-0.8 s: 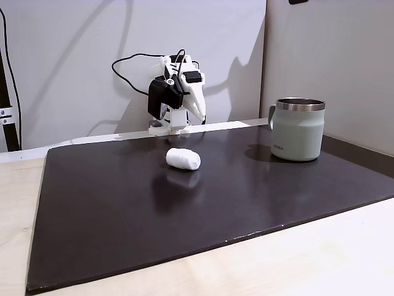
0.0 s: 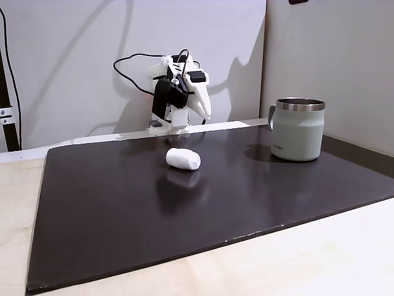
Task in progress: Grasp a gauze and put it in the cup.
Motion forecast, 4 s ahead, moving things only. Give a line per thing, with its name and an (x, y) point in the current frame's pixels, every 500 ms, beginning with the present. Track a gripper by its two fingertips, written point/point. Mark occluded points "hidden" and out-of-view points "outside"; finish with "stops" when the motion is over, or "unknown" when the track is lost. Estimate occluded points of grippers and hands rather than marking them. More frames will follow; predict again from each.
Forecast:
white gauze roll: (183, 159) (183, 159) (183, 159) (184, 158) (185, 156) (189, 146) (216, 98) (262, 78) (293, 83)
white robot gripper: (210, 117)/(207, 120) (190, 110)/(189, 114) (175, 109)/(174, 113) (178, 128)/(179, 129) (180, 146)/(183, 144) (185, 152)/(189, 147) (213, 104)/(215, 99) (265, 83)/(261, 79) (299, 87)/(291, 85)

